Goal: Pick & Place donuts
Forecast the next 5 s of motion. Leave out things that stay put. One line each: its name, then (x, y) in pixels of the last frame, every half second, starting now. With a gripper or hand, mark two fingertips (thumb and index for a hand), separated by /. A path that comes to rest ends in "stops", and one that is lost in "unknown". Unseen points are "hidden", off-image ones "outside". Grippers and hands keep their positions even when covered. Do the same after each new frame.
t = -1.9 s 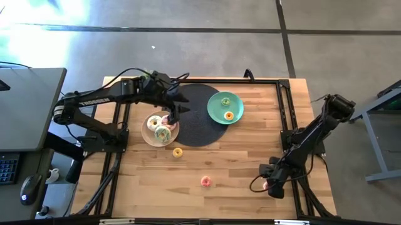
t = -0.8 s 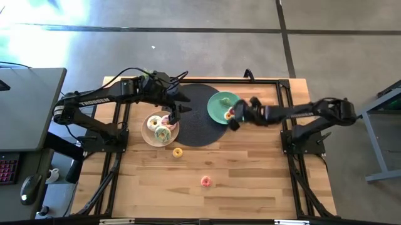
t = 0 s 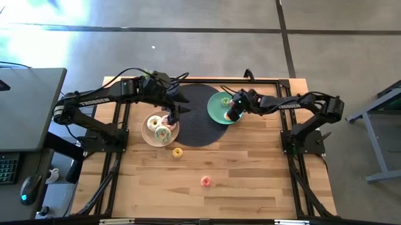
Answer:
small pink donut: (206, 181) (206, 181) (206, 181) (206, 181) (207, 183) hidden hidden hidden hidden (217, 106) (217, 106)
robot's left gripper: (188, 102)/(190, 110) (188, 103)/(189, 110) (189, 104)/(190, 112) (179, 103)/(180, 111) (166, 121)/(166, 128) (167, 143)/(165, 150) (166, 145)/(165, 152) (167, 144)/(165, 151) (168, 144)/(167, 151) (168, 144)/(167, 151) (171, 150)/(169, 157)
robot's right gripper: (233, 106)/(236, 103) (227, 106)/(229, 102) (210, 158)/(209, 152) (204, 181)/(203, 175) (205, 182)/(204, 177) (210, 185)/(209, 180) (210, 181)/(210, 180) (210, 167)/(210, 167) (223, 110)/(223, 110) (220, 110)/(221, 107) (209, 129)/(209, 125)

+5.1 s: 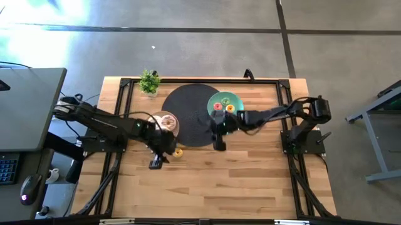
small yellow donut: (177, 153) hidden hidden hidden (195, 161) hidden hidden hidden (204, 155) (211, 137) hidden
robot's left gripper: (171, 155)/(169, 162) (177, 154)/(176, 161) (177, 154)/(176, 161) (178, 155)/(177, 157) (191, 163)/(191, 163) (199, 170)/(199, 170) (200, 170)/(199, 171) (200, 168)/(200, 169) (200, 163)/(199, 165) (200, 151)/(199, 159) (198, 153)/(198, 160)
robot's right gripper: (205, 138)/(205, 132) (202, 150)/(201, 144) (202, 151)/(201, 145) (202, 155)/(199, 150) (201, 167)/(197, 163) (203, 171)/(199, 168) (204, 171)/(201, 168) (202, 170)/(202, 169) (204, 170)/(204, 169) (216, 124)/(216, 124) (221, 110)/(221, 110)

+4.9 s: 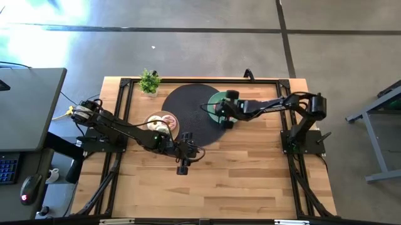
robot's left gripper: (199, 153)/(198, 160) (199, 153)/(198, 160) (200, 153)/(200, 160) (200, 155)/(200, 163) (200, 155)/(200, 163) (193, 142)/(194, 149) (159, 113)/(160, 121) (145, 114)/(145, 121) (153, 123)/(153, 130) (157, 126)/(157, 133) (157, 125)/(157, 132)
robot's right gripper: (222, 108)/(222, 107) (221, 112)/(221, 109) (220, 117)/(221, 111) (221, 117)/(222, 112) (220, 123)/(220, 118) (223, 121)/(224, 116) (247, 121)/(247, 115) (259, 125)/(258, 119) (256, 129)/(256, 124) (255, 130)/(255, 124) (256, 133)/(255, 127)

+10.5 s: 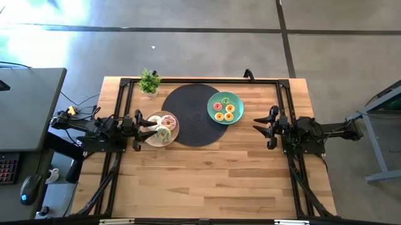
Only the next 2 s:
gloved hand: outside outside (18, 181)/(29, 177) (18, 185)/(29, 177) (18, 191)/(28, 178)

